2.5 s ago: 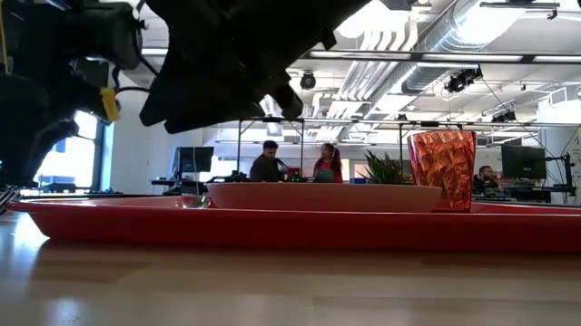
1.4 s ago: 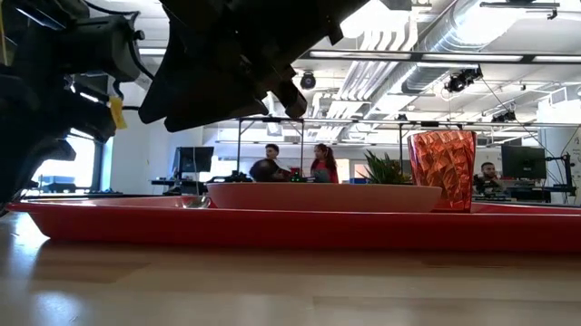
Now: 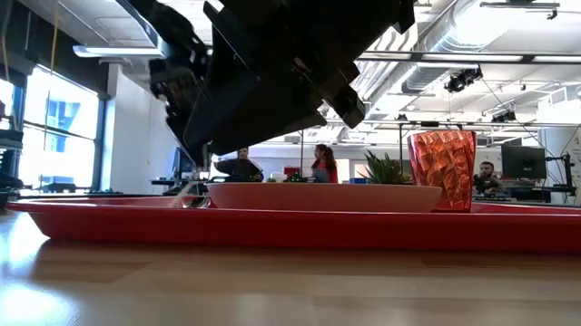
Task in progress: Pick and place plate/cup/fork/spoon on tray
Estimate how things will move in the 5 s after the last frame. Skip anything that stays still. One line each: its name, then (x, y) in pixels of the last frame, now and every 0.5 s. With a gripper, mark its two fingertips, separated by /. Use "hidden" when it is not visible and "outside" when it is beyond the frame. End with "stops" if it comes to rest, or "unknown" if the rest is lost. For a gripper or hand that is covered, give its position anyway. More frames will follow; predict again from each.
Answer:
metal fork: (193, 186) (208, 198) (205, 204) stops
robot's left gripper: (200, 164)/(200, 164) (231, 177)/(231, 176) (226, 185)/(224, 184) (250, 92)/(249, 90) (203, 5)/(203, 5) (178, 14)/(178, 14) (183, 47)/(183, 47) (173, 41)/(172, 41) (168, 55)/(168, 55) (156, 55)/(156, 55) (157, 66)/(157, 66)
robot's right gripper: (190, 142)/(212, 148) (195, 155)/(217, 161) (200, 148)/(221, 152) (194, 65)/(208, 68) (179, 77)/(183, 83) (298, 75)/(297, 81) (392, 32)/(390, 37) (436, 42)/(436, 42) (462, 36)/(462, 36) (470, 41)/(470, 41) (464, 66)/(464, 66)

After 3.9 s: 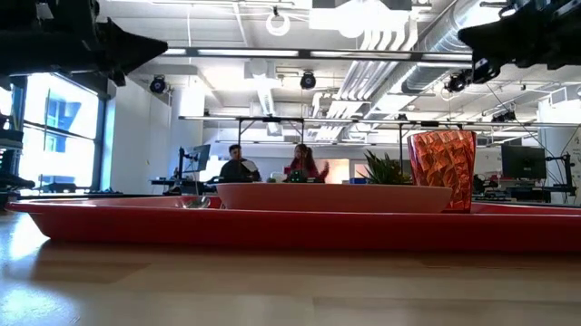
robot's left gripper: (169, 45)/(169, 45) (156, 51)/(156, 51) (157, 66)/(157, 66) (156, 60)/(156, 60) (148, 70)/(148, 70) stops
robot's right gripper: (457, 36)/(457, 36) (471, 39)/(471, 39) (464, 57)/(464, 57) (462, 72)/(462, 72) (458, 80)/(458, 80) stops

